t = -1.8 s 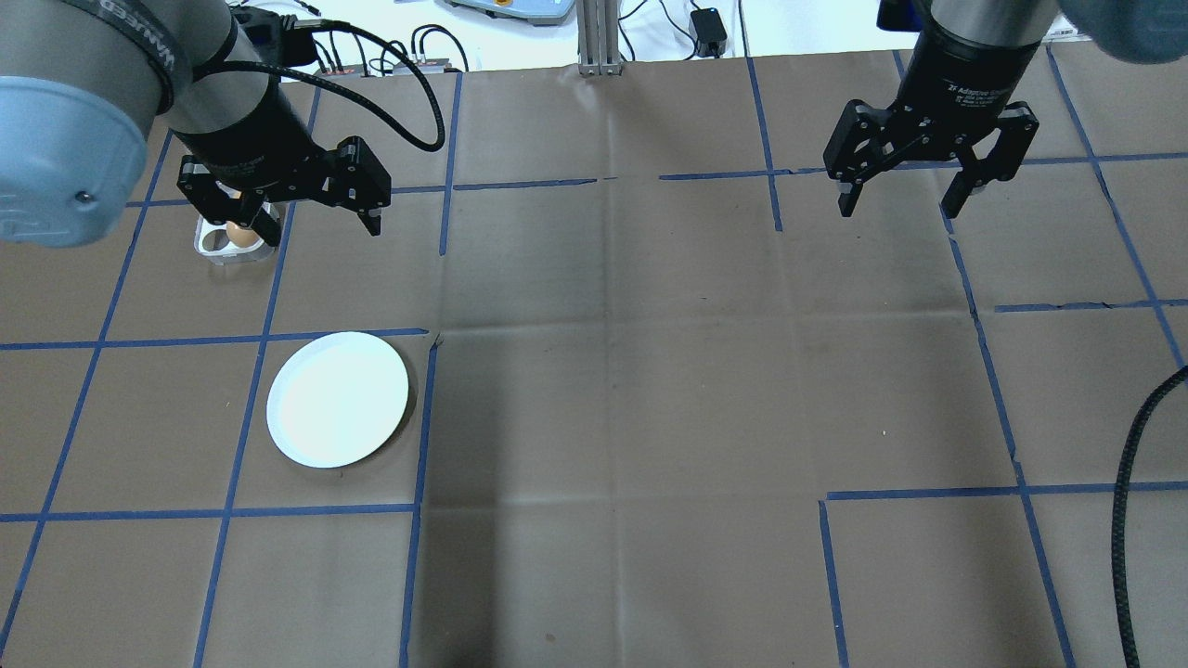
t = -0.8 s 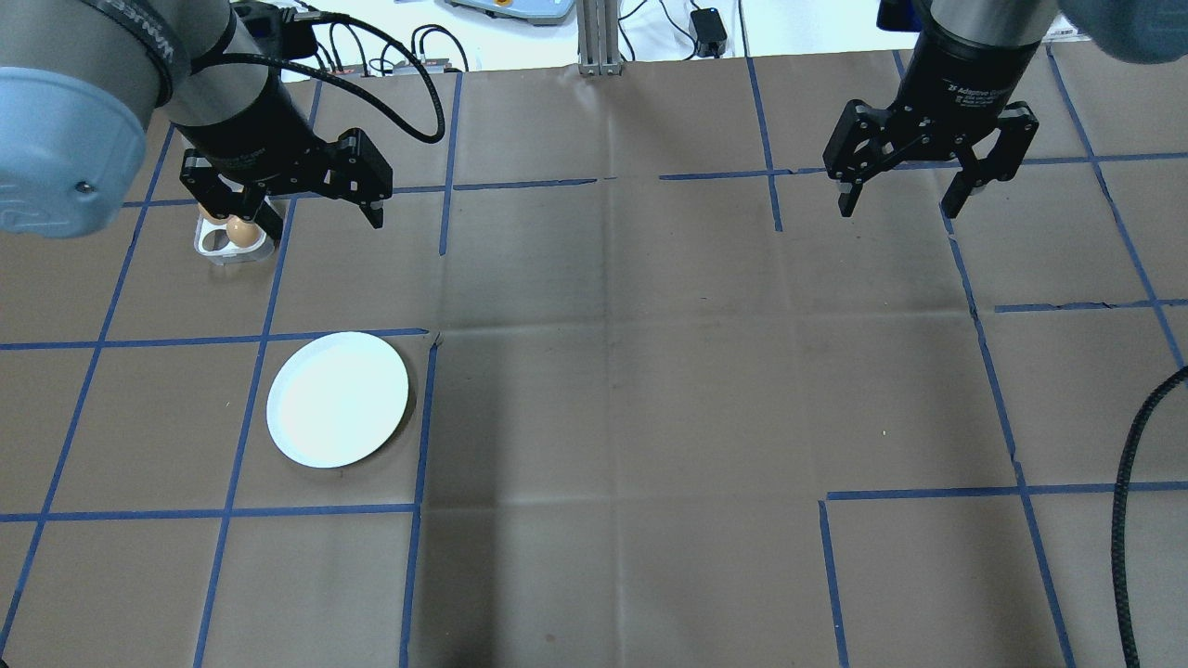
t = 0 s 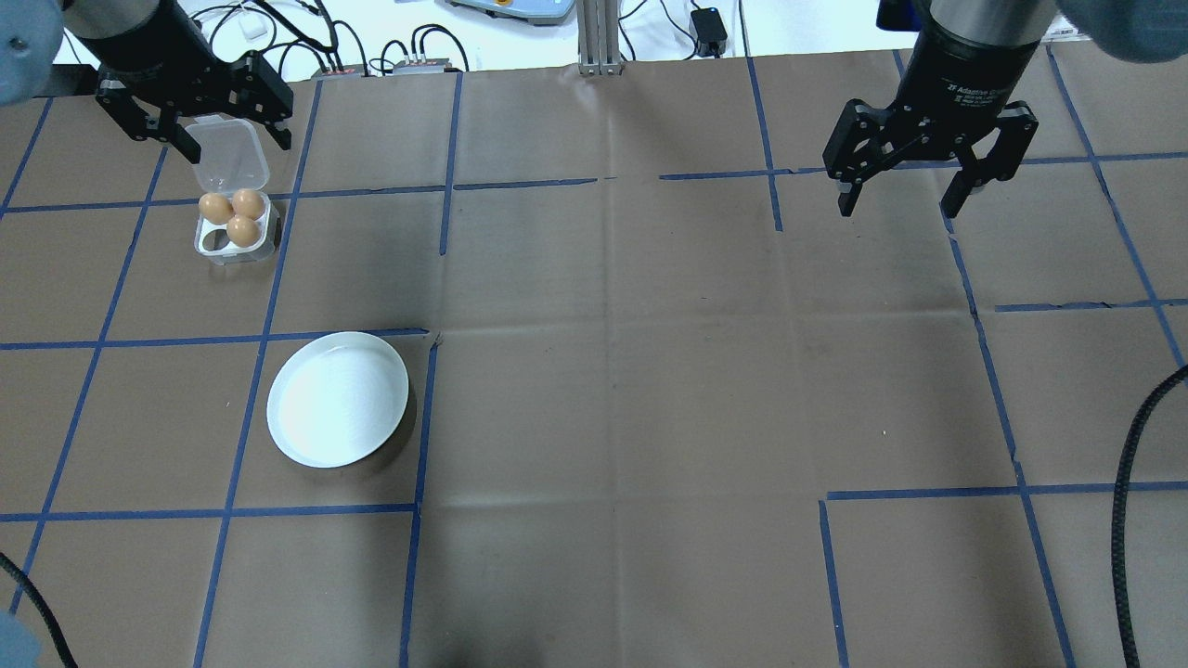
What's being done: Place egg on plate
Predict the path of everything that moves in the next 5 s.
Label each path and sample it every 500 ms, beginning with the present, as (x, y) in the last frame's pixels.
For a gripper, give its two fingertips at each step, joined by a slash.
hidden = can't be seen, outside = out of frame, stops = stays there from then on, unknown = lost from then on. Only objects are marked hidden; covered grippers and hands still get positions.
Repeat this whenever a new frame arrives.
brown egg: (241, 230) (241, 230) (241, 230) (241, 230) (241, 230) (241, 230) (242, 230) (232, 223) (210, 215) (257, 282) (303, 350)
robot's left gripper: (174, 138)/(255, 126) (136, 126)/(206, 118) (162, 170)/(226, 165) (198, 213)/(252, 209) (214, 223)/(259, 220) (225, 227)/(262, 224) (236, 228)/(255, 227) (234, 224)/(247, 223) (205, 210)/(220, 210) (248, 272)/(263, 270) (303, 362)/(329, 359)

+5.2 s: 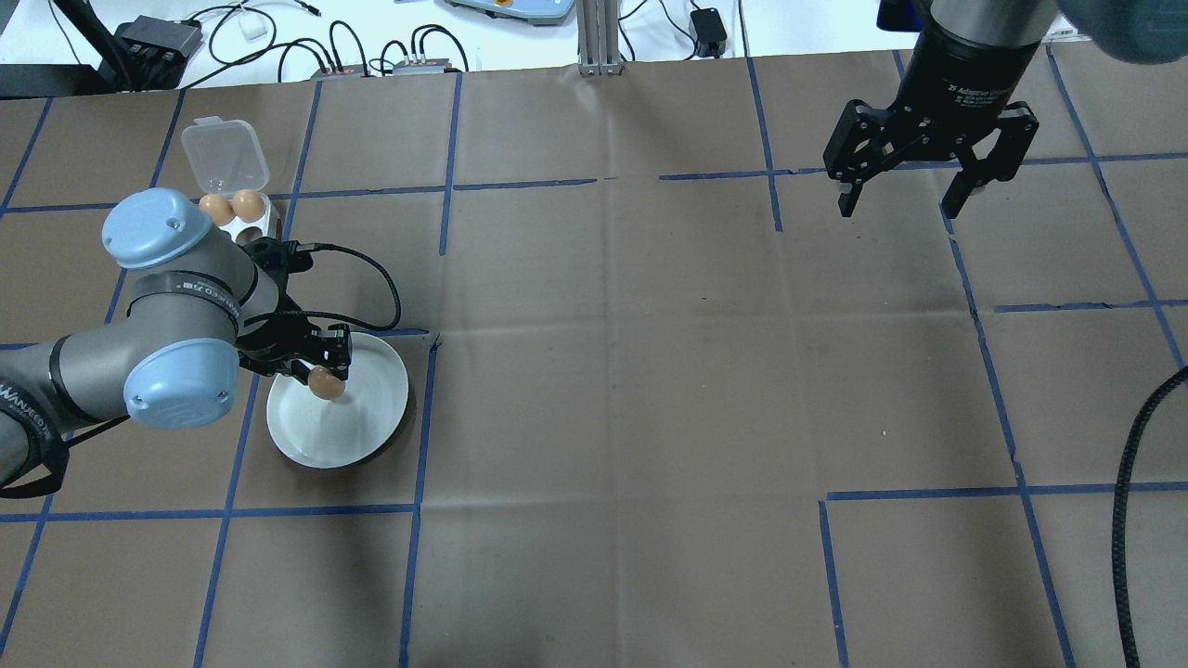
brown egg: (325, 382) (328, 377) (348, 361) (354, 351) stops
robot's left gripper: (288, 376)/(354, 368) (282, 367)/(350, 359) (246, 336)/(321, 328) (219, 284)/(295, 278) (175, 222)/(245, 231) (116, 201)/(178, 218) (133, 171)/(167, 212) (163, 143)/(170, 194) (203, 159)/(203, 207) (217, 172)/(216, 219) (220, 188)/(219, 229)

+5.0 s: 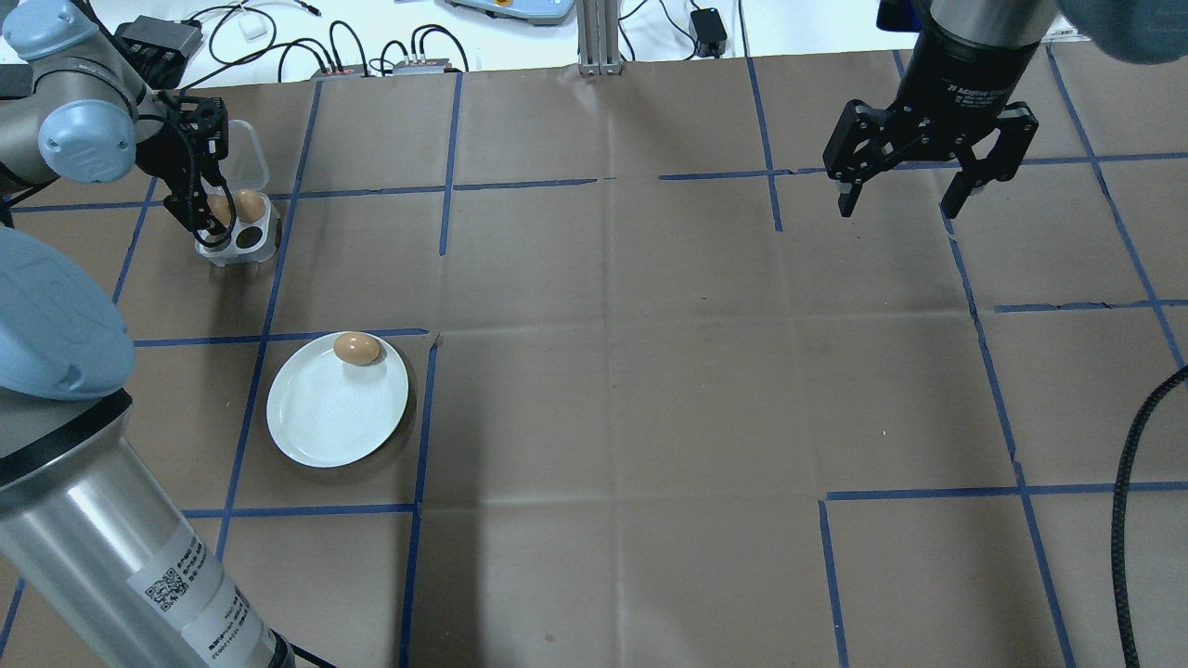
brown egg: (215, 208) (215, 208) (214, 208) (213, 208) (176, 177) (183, 193) (241, 272) (287, 341) (299, 372) (295, 391) (297, 406)
robot's left gripper: (220, 188)/(219, 229) (218, 193)/(218, 230) (215, 199)/(215, 223) (213, 198)/(214, 216) (175, 169)/(176, 188) (166, 184)/(177, 200) (239, 267)/(259, 274) (286, 355)/(309, 357) (277, 373)/(344, 375) (252, 322)/(322, 323) (202, 246)/(281, 234)

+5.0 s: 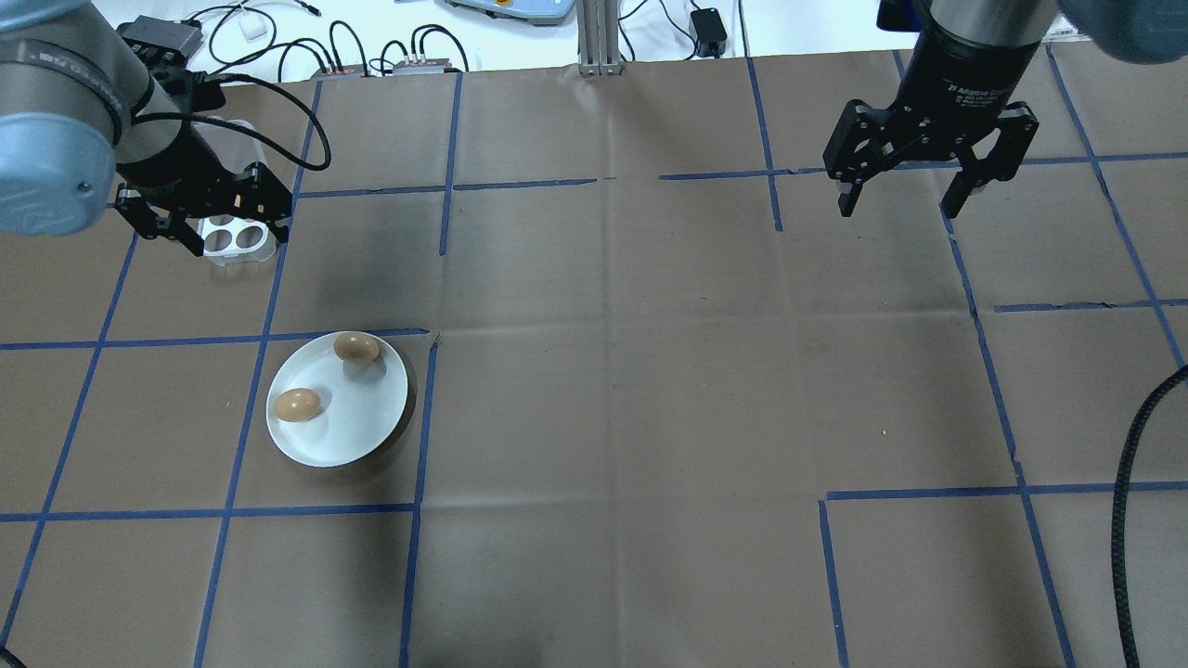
brown egg: (297, 405) (297, 422) (297, 434) stops
brown egg: hidden (249, 204) (249, 204) (249, 204) (249, 204) (248, 204) (237, 200) (217, 191) (243, 230) (304, 317) (336, 372)
robot's left gripper: (205, 250)/(283, 239) (181, 185)/(256, 175) (173, 159)/(238, 155) (207, 195)/(262, 195) (222, 201)/(260, 201) (238, 201)/(260, 201) (233, 192)/(249, 193) (201, 179)/(219, 179) (259, 257)/(278, 255) (313, 355)/(342, 352) (297, 363)/(365, 355)

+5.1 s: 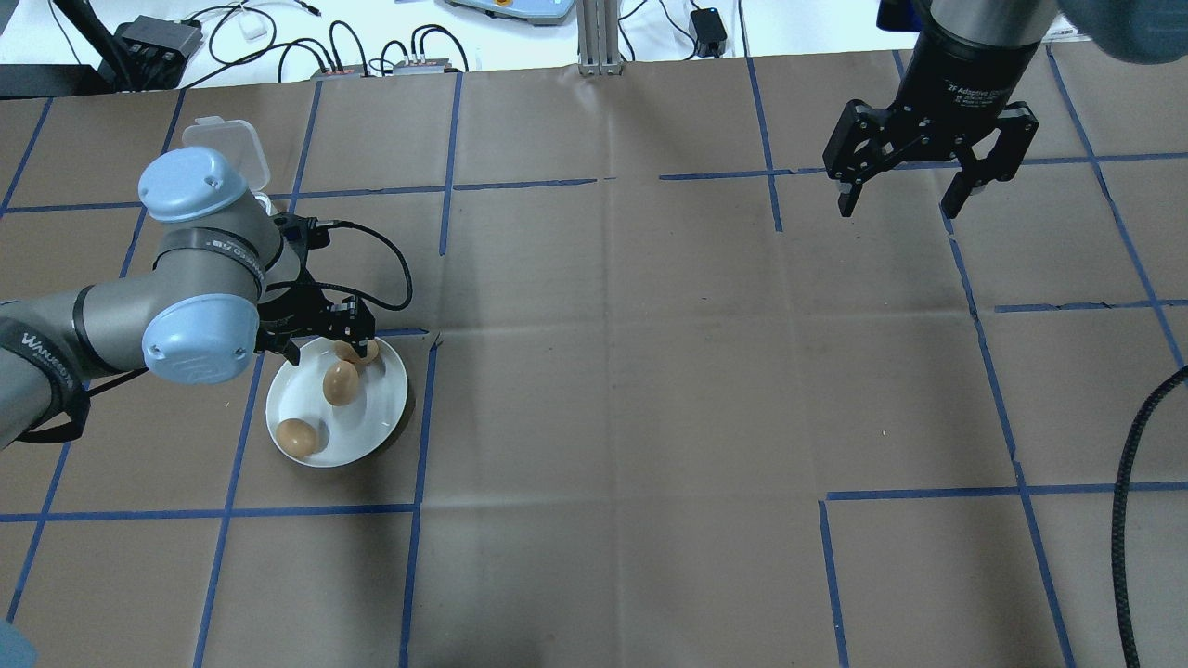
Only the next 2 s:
robot's left gripper: (294, 357)/(363, 349) (252, 285)/(331, 276) (277, 243)/(366, 232) (280, 246)/(376, 235) (281, 236)/(378, 226)

